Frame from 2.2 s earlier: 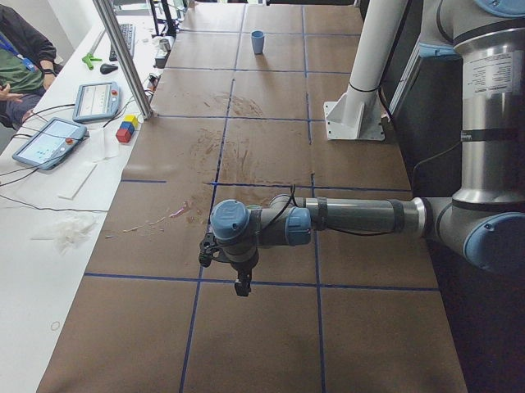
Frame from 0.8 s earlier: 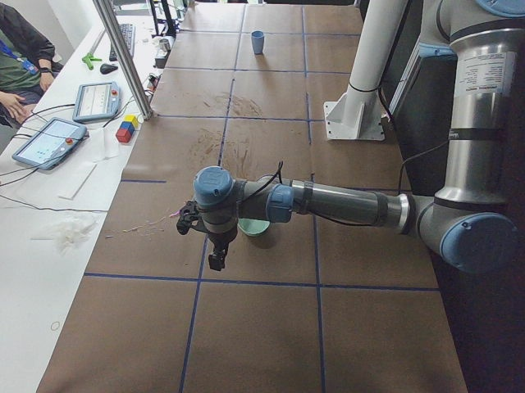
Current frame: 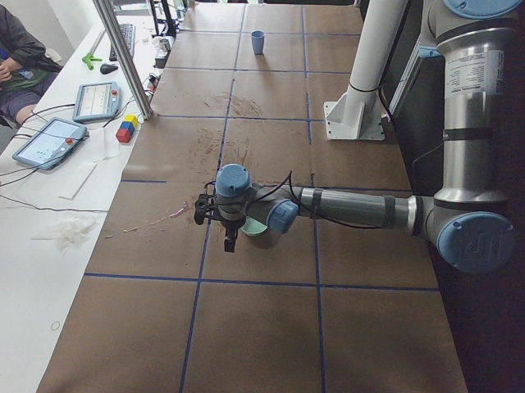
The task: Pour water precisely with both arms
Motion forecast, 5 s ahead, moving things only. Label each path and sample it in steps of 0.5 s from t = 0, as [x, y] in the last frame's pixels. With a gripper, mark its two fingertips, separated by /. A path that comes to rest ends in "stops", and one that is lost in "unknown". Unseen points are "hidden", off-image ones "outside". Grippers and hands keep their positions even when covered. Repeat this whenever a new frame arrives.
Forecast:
light green bowl: [253, 224] [253, 224] [253, 224] [253, 219] [246, 192] [232, 144] [242, 113] [248, 112] [252, 114] stops
robot's left gripper: [231, 247]/[235, 222] [246, 240]/[247, 218] [253, 244]/[253, 224] [253, 235]/[253, 229] [249, 204]/[249, 203] [235, 156]/[235, 155] [247, 124]/[247, 124] [252, 121]/[252, 120] [254, 124]/[253, 120] [249, 129]/[250, 115] [244, 148]/[250, 132]

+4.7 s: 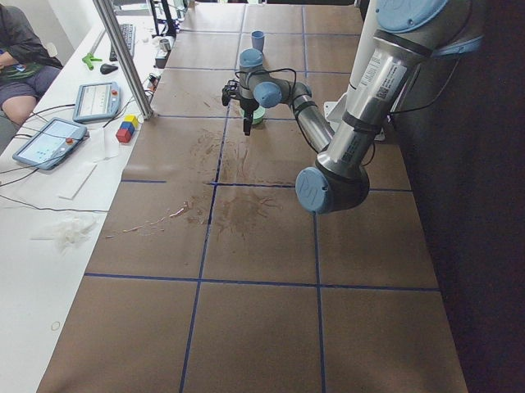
robot's left gripper: [247, 136]/[250, 121] [242, 156]/[249, 140] [243, 155]/[247, 138] [244, 151]/[248, 134] stops
robot's right gripper: [264, 1]/outside [262, 6]/[259, 1] [265, 15]/[263, 9] [272, 25]/[271, 18] [272, 32]/[271, 25] [271, 40]/[271, 32] [270, 44]/[270, 36] [266, 46]/[266, 37] [264, 47]/[264, 37] stops

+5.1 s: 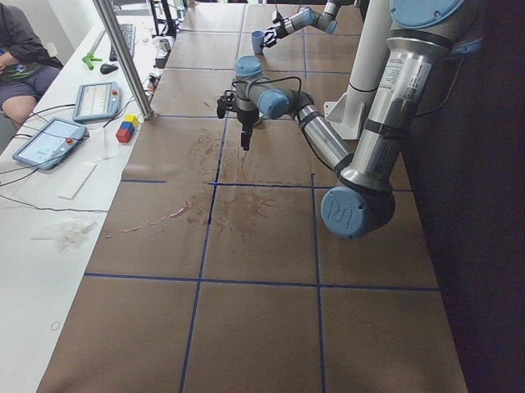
robot's right gripper: [262, 46]/[262, 36] [260, 45]/[261, 36] [258, 45]/[259, 36] [255, 47]/[257, 37] [254, 45]/[255, 37] [253, 44]/[253, 36] [251, 48]/[250, 38] [247, 57]/[244, 46] [244, 75]/[241, 61] [250, 87]/[247, 72] [252, 91]/[248, 75]

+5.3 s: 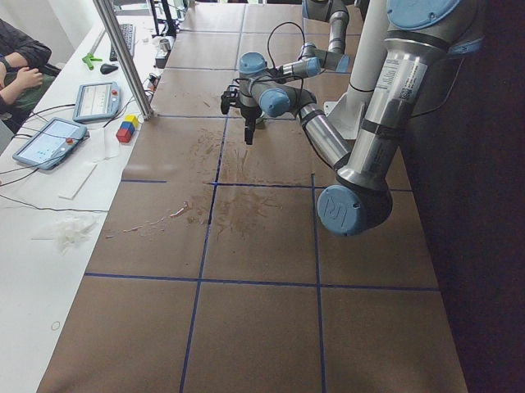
blue cup: hidden hidden hidden hidden hidden hidden hidden hidden hidden [244, 68] [244, 56]
robot's right gripper: [252, 91]/[248, 75] [252, 89]/[247, 75] [252, 89]/[247, 74] [251, 89]/[247, 74] [251, 89]/[246, 74] [251, 88]/[246, 73] [250, 88]/[246, 73] [249, 88]/[245, 73] [247, 87]/[243, 72] [246, 82]/[242, 70] [244, 65]/[243, 54]

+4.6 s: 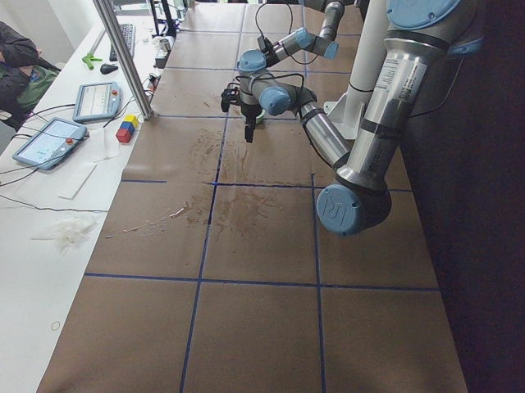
blue cup: [244, 68] [244, 53] [245, 44] [246, 37] [247, 38] stops
robot's right gripper: [246, 80]/[243, 68] [244, 63]/[242, 52] [243, 47]/[243, 37] [245, 43]/[245, 35] [245, 44]/[246, 36] [247, 45]/[247, 37] [247, 45]/[247, 37] [248, 45]/[248, 36] stops

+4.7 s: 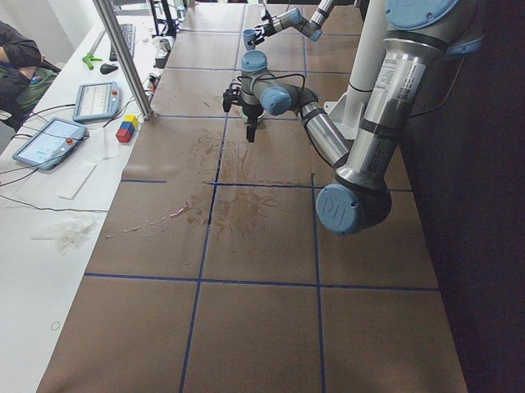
robot's left gripper: [252, 142]/[255, 125] [252, 142]/[255, 125] [252, 142]/[255, 125] [252, 142]/[255, 125] [252, 142]/[255, 125] [253, 140]/[255, 123] [253, 139]/[256, 122] [254, 139]/[257, 122] [255, 139]/[257, 122] [255, 139]/[258, 122] [262, 136]/[264, 120]
robot's right gripper: [249, 43]/[249, 34] [251, 41]/[251, 33] [253, 42]/[253, 34] [258, 42]/[257, 34] [264, 38]/[263, 31] [273, 31]/[270, 25] [277, 28]/[274, 22] [267, 14]/[264, 9] [261, 8]/[259, 3] [259, 3]/outside outside

